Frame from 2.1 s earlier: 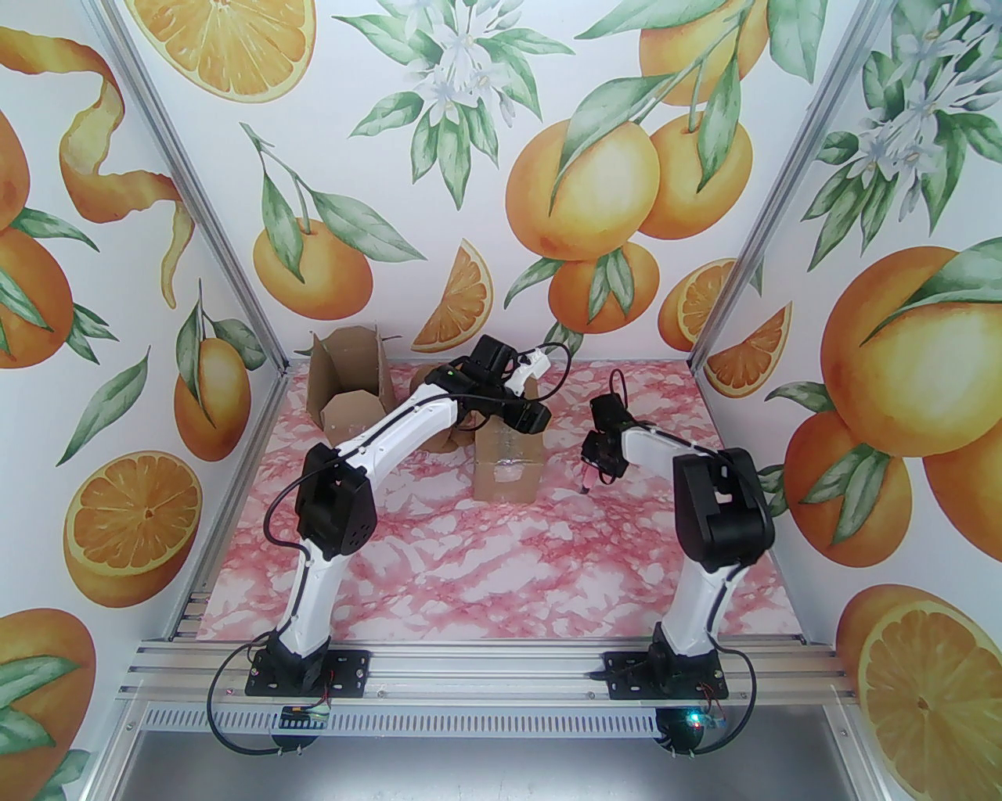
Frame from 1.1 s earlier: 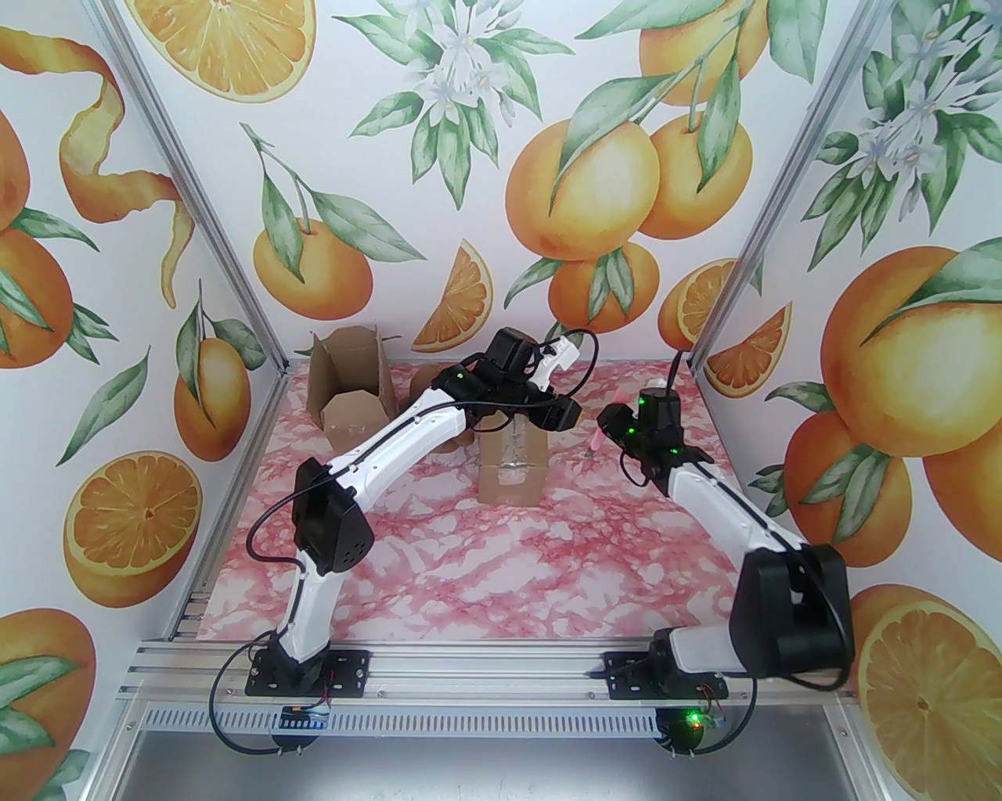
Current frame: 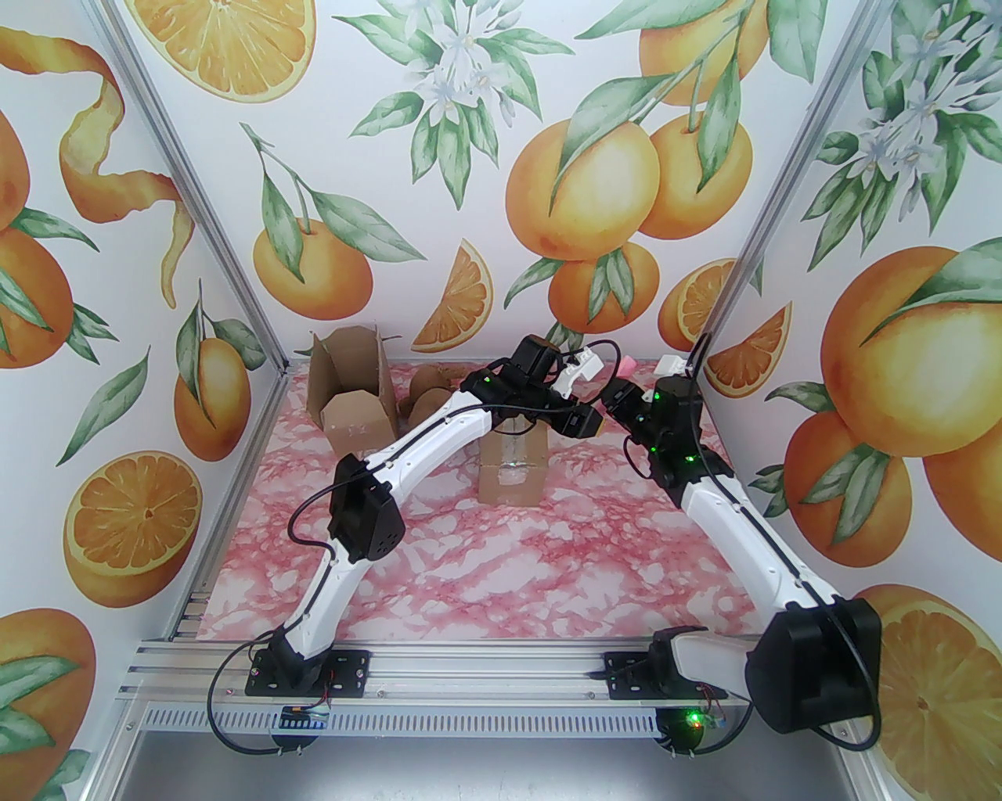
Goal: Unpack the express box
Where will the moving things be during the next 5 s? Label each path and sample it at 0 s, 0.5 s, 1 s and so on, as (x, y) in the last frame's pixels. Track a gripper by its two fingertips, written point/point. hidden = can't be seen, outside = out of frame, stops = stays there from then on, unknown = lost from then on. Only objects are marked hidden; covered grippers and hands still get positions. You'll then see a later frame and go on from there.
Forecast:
pink utility knife: (615, 383) (614, 380) (612, 379) (603, 371) (603, 393) (603, 402) (601, 406) (590, 396) (575, 386) (560, 377) (557, 374)
left gripper: (604, 425)/(584, 390) (601, 421)/(584, 388) (595, 412)/(583, 391) (585, 394)/(577, 385) (580, 405)/(576, 397) (582, 413)/(579, 405) (581, 421)/(577, 404) (562, 427)/(551, 376) (556, 419)/(542, 376) (549, 411)/(533, 376) (545, 409)/(528, 377)
right gripper: (607, 385)/(615, 391) (607, 382)/(615, 388) (610, 379)/(620, 392) (628, 373)/(635, 413) (633, 371)/(627, 415) (628, 378)/(624, 420) (617, 391)/(616, 419) (601, 386)/(601, 399) (574, 376)/(578, 393) (547, 367)/(554, 386) (540, 365)/(548, 384)

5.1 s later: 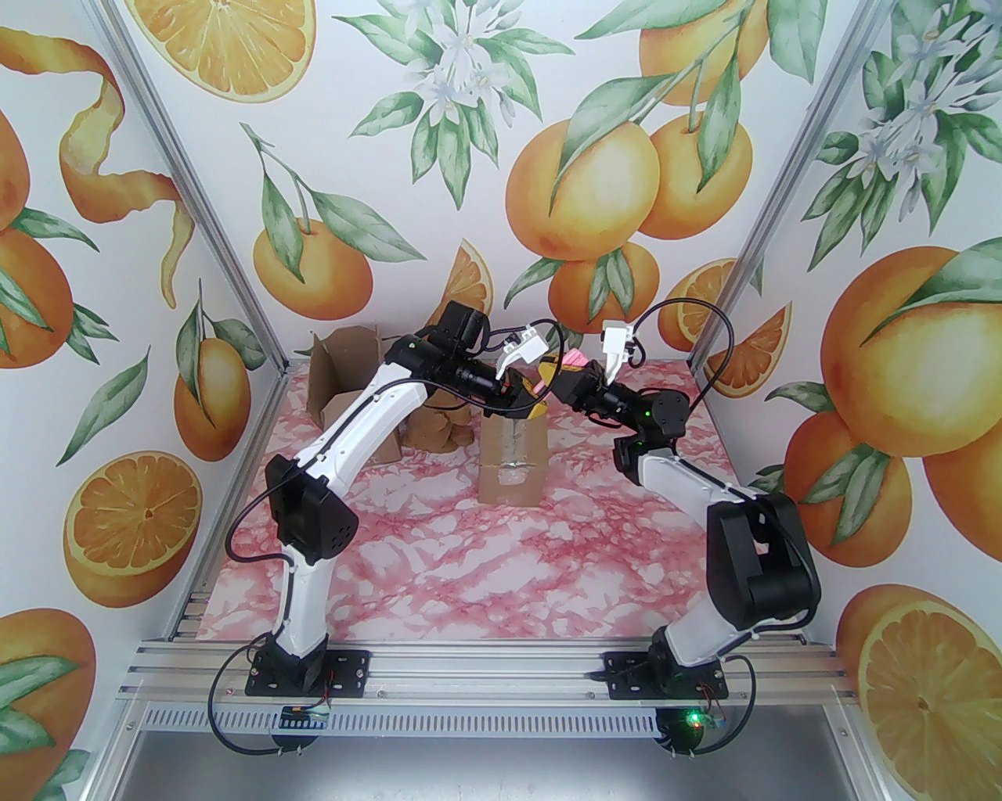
pink utility knife: (557, 374) (561, 376) (557, 380) (529, 372) (549, 350) (542, 352) (534, 353) hidden hidden hidden hidden
left gripper: (545, 408)/(528, 377) (546, 411)/(531, 379) (518, 372)/(490, 336) (499, 347)/(471, 321) (495, 354)/(468, 329) (495, 364)/(468, 338) (496, 375)/(468, 348) (495, 395)/(470, 366) (494, 410)/(472, 378) stops
right gripper: (540, 365)/(548, 383) (535, 372)/(546, 386) (540, 369)/(548, 385) (518, 360)/(528, 374) (542, 335)/(549, 347) (533, 337)/(542, 348) (525, 339)/(534, 349) (516, 345)/(525, 352) stops

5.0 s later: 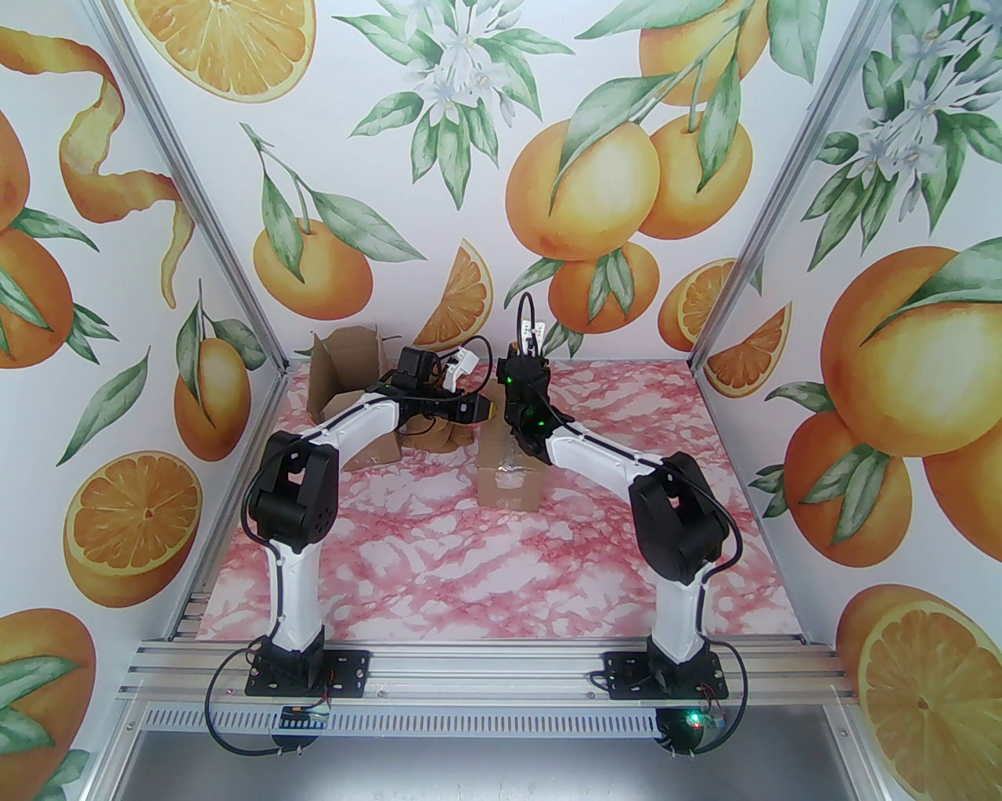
left gripper: (495, 410)/(474, 380) (489, 427)/(468, 390) (490, 488)/(478, 422) (499, 489)/(492, 431) (507, 491)/(506, 439) (514, 488)/(513, 442) (517, 485)/(514, 440) (518, 481)/(514, 438) stops
right gripper: (512, 350)/(521, 355) (512, 353)/(522, 358) (515, 350)/(524, 355) (515, 350)/(524, 355) (515, 350)/(524, 355) (514, 353)/(523, 357) (513, 357)/(522, 362) (512, 364)/(521, 369) (509, 374)/(519, 379) (507, 379)/(516, 384) (505, 365)/(515, 370)

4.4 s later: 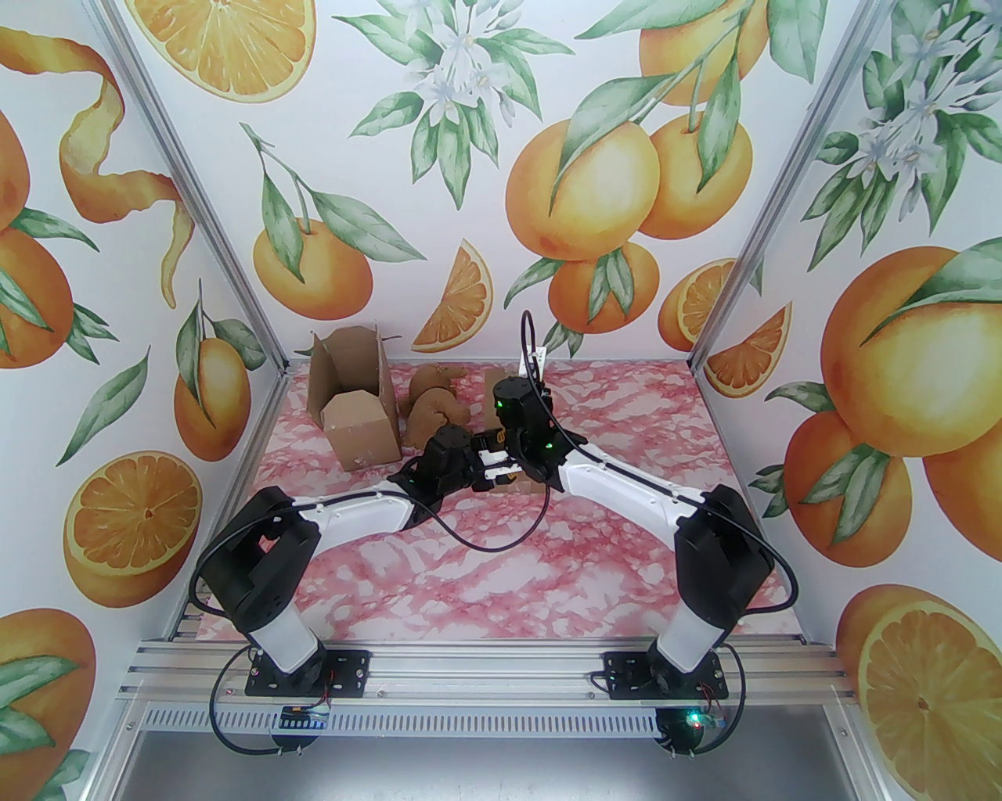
left gripper: (517, 476)/(512, 432) (515, 475)/(510, 432) (514, 474)/(507, 432) (514, 475)/(508, 433) (514, 475)/(509, 433) (518, 479)/(514, 438) (518, 478)/(513, 437) (513, 463)/(505, 423) (501, 409)/(486, 379) (489, 355)/(467, 334) (490, 355)/(467, 335)
right gripper: (507, 382)/(517, 386) (506, 368)/(515, 372) (504, 354)/(514, 358) (505, 356)/(514, 360) (506, 358)/(515, 363) (509, 365)/(518, 370) (508, 368)/(518, 373) (508, 375)/(517, 380) (517, 365)/(527, 370) (527, 356)/(537, 360) (524, 357)/(534, 362)

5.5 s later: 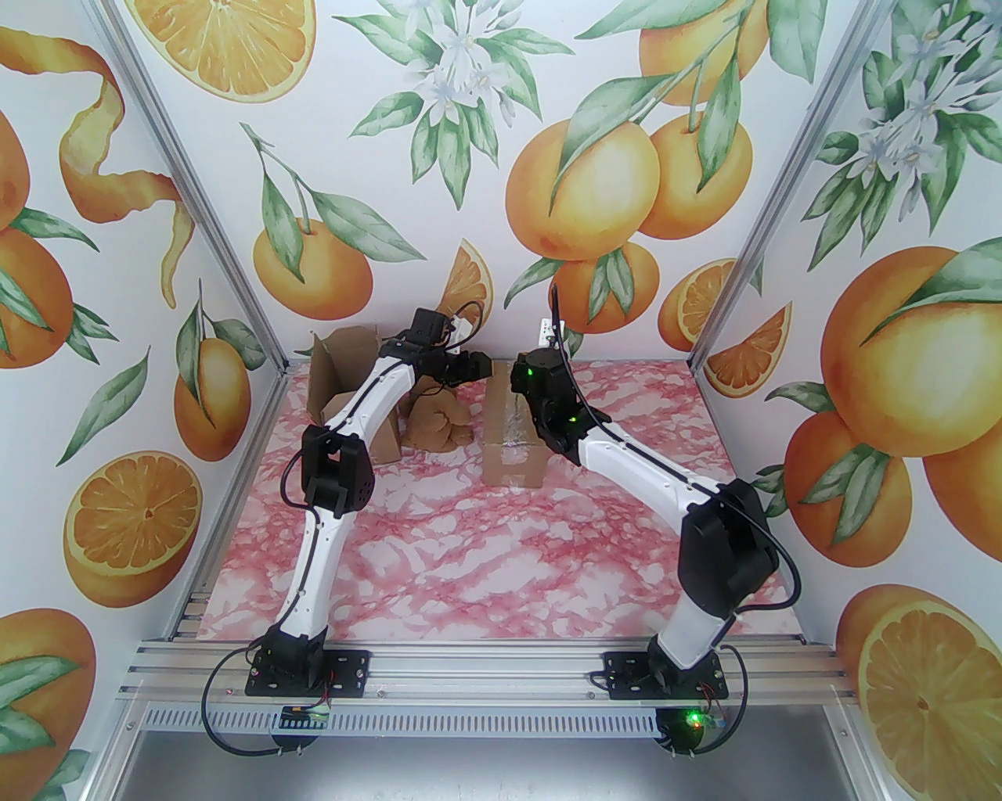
pink utility knife: hidden hidden hidden hidden hidden hidden hidden (548, 338) (524, 331) (507, 343) hidden
left gripper: (495, 368)/(471, 347) (499, 367)/(474, 347) (503, 366)/(478, 346) (501, 368)/(478, 347) (492, 374)/(467, 352) (483, 405)/(464, 377) (484, 456)/(460, 423) (535, 538)/(515, 472) (561, 548)/(547, 485) (572, 534)/(559, 477) (568, 519)/(556, 467)
right gripper: (518, 361)/(528, 366) (517, 361)/(526, 366) (515, 361)/(524, 366) (520, 361)/(529, 366) (559, 366)/(568, 371) (533, 377)/(542, 381) (539, 369)/(548, 373) (540, 344)/(550, 348) (518, 329)/(528, 333) (501, 339)/(511, 344) (493, 352)/(503, 356)

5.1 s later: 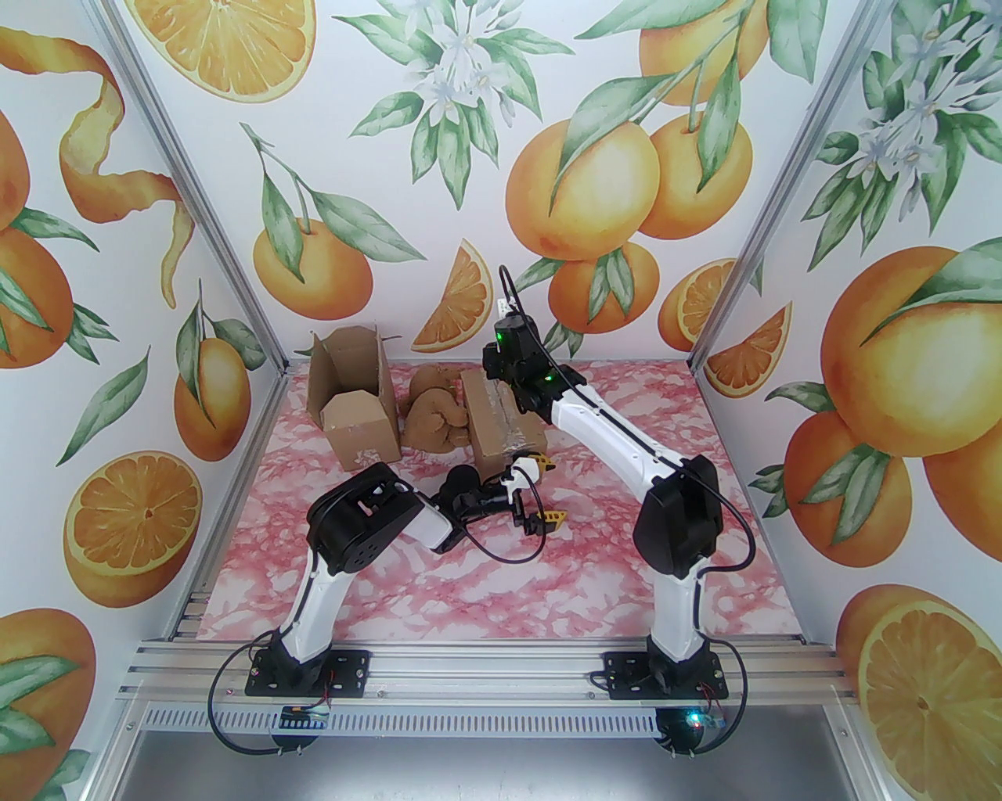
right gripper: (492, 354)/(501, 358) (490, 350)/(499, 355) (493, 359)/(503, 364) (496, 368)/(506, 372) (496, 375)/(506, 380) (498, 383)/(507, 388) (499, 384)/(508, 389) (501, 382)/(511, 387) (504, 381)/(513, 385) (503, 375)/(513, 380) (507, 383)/(517, 388)

